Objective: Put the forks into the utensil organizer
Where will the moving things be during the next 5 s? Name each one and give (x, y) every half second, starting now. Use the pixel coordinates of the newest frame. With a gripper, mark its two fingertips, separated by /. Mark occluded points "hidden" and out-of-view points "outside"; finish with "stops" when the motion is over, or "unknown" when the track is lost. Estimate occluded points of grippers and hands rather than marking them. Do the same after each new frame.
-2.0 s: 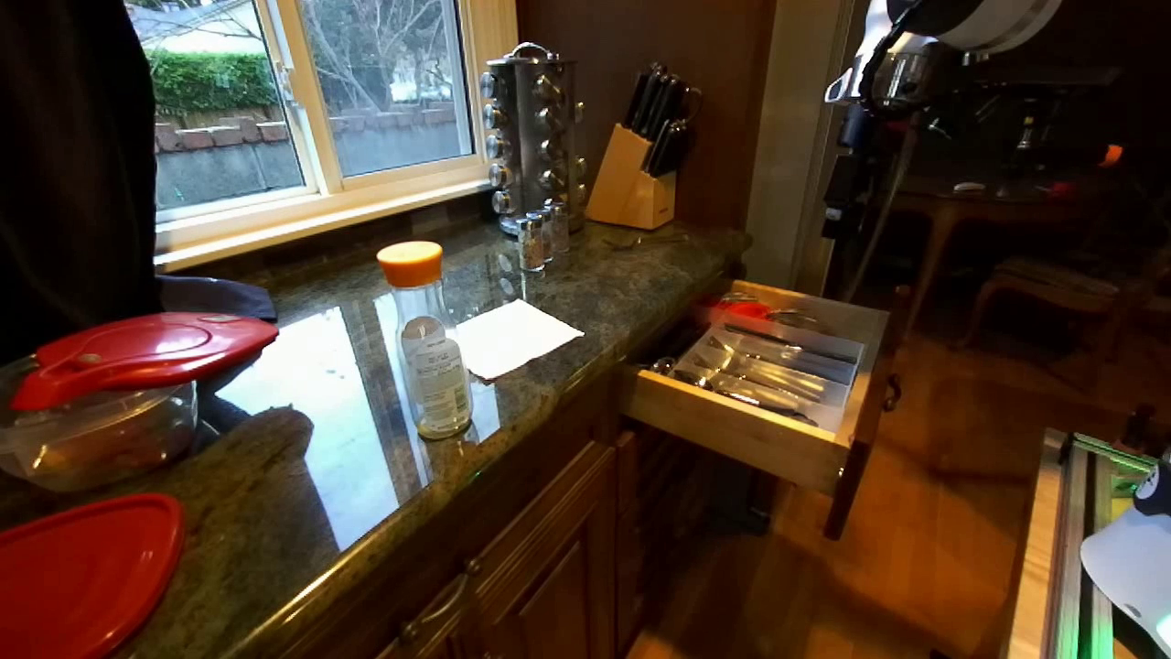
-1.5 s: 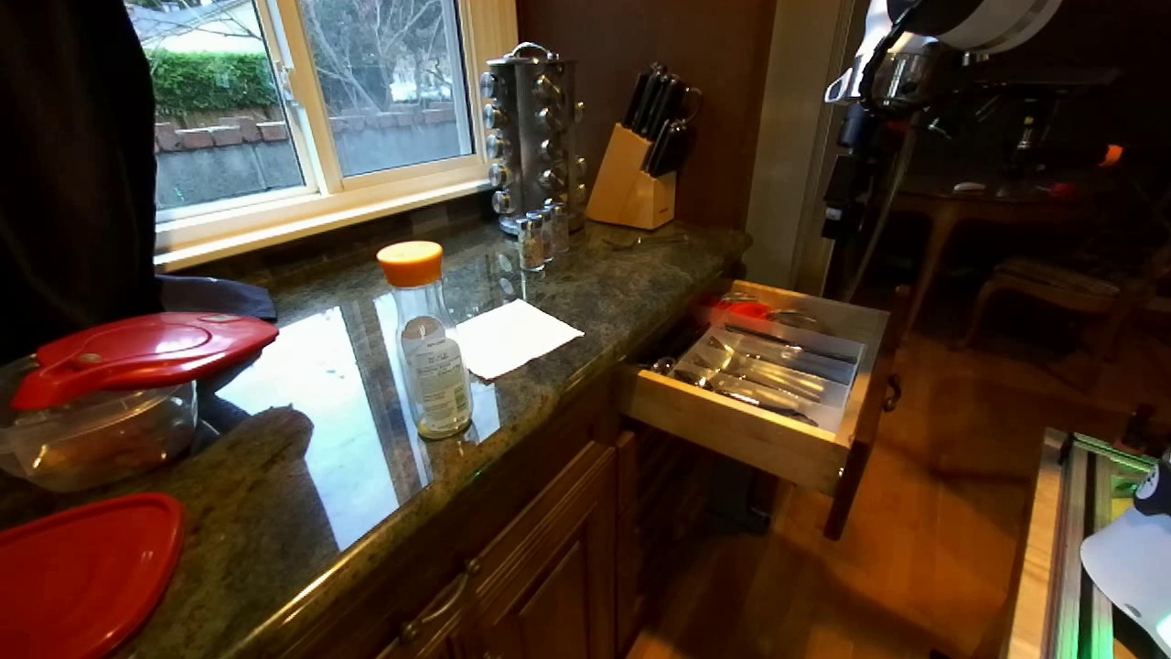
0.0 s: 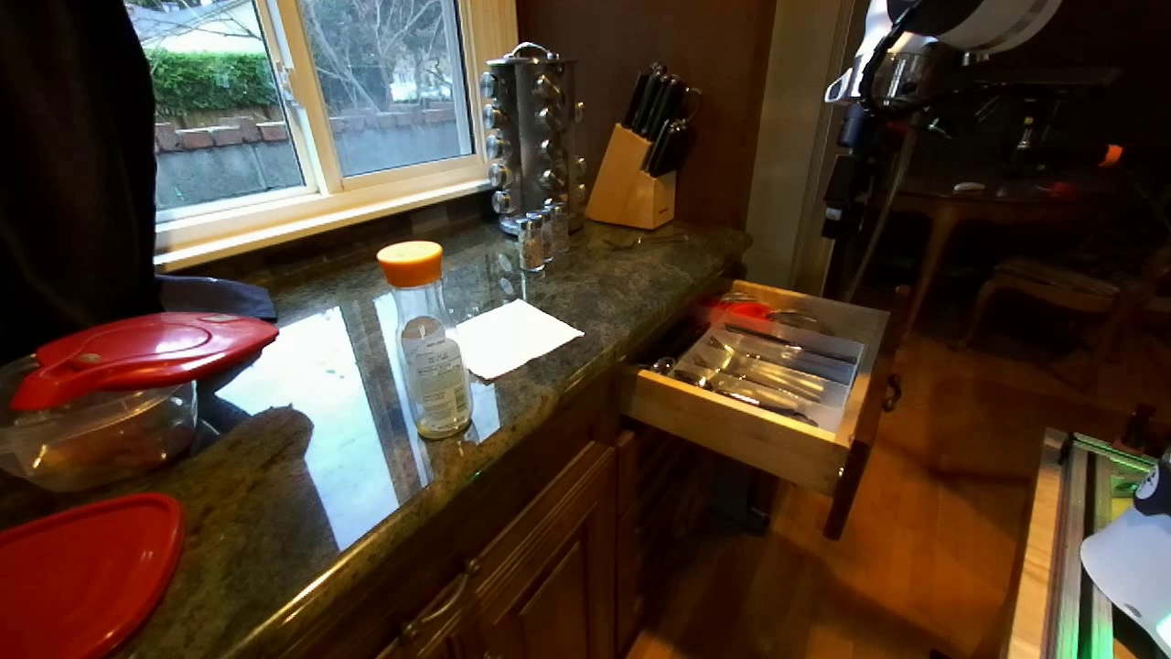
gripper: (848, 235)/(831, 239) (847, 233)/(831, 238) (825, 188)/(820, 205) (763, 154)/(774, 173) (723, 155)/(746, 172) (717, 152)/(740, 170) (691, 162)/(708, 181) (676, 190)/(683, 208) (668, 203)/(668, 219) (660, 215)/(657, 229) (655, 224)/(651, 238)

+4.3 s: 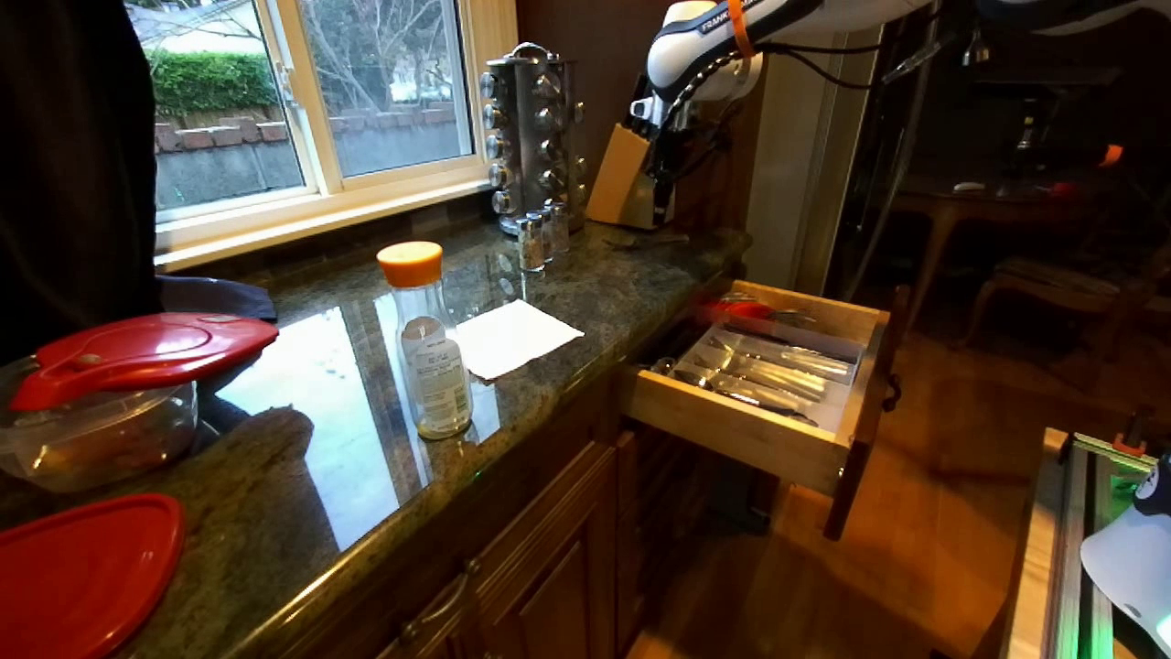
silver fork: (648, 243) (648, 243) (648, 243) (648, 243) (650, 241) (655, 236) (677, 232) (708, 263) (736, 273) (761, 281) (761, 296)
gripper: (662, 210)/(660, 225) (655, 222)/(652, 236) (652, 227)/(649, 241) (650, 239)/(648, 248) (647, 245)/(647, 246) (649, 239)/(649, 240) (671, 236)/(671, 237) (700, 264)/(700, 265) (735, 292)/(736, 294) (759, 278)/(760, 279) (759, 287)/(760, 288)

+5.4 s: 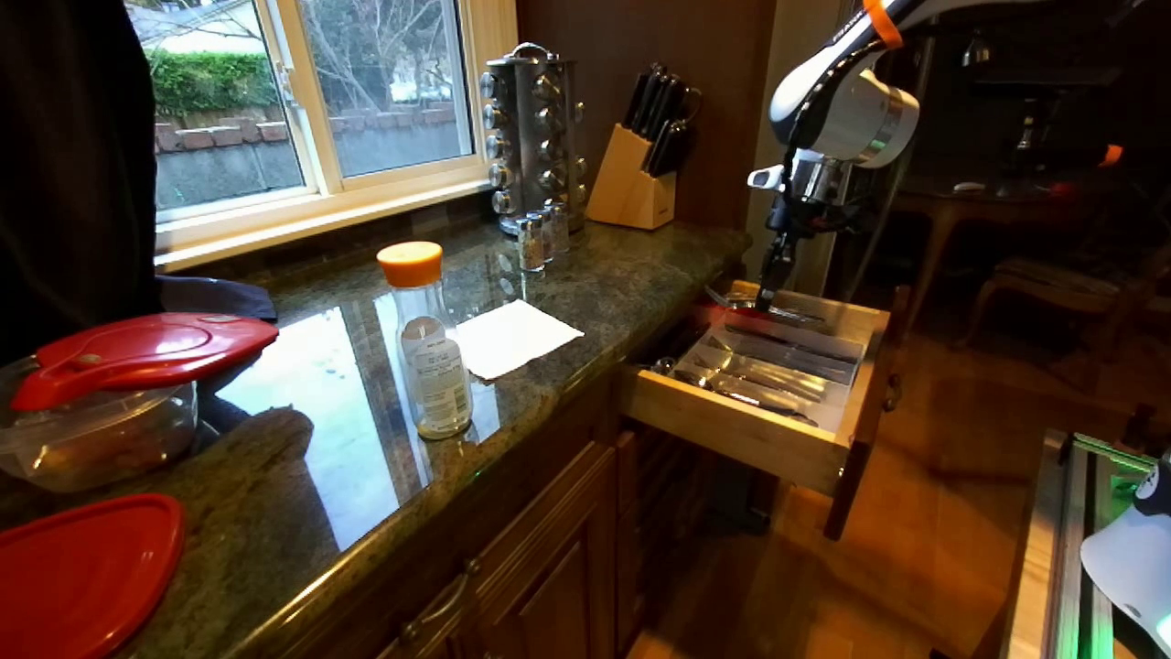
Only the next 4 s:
silver fork: (761, 308) (764, 336) (748, 355) (749, 363) (750, 370) stops
gripper: (761, 311)/(762, 312) (760, 338)/(760, 338) (746, 351)/(745, 352) (743, 363)/(742, 364) (747, 374)/(745, 375) (749, 369)/(742, 375) (758, 321)/(752, 337) (807, 270)/(802, 295) (835, 232)/(832, 257)

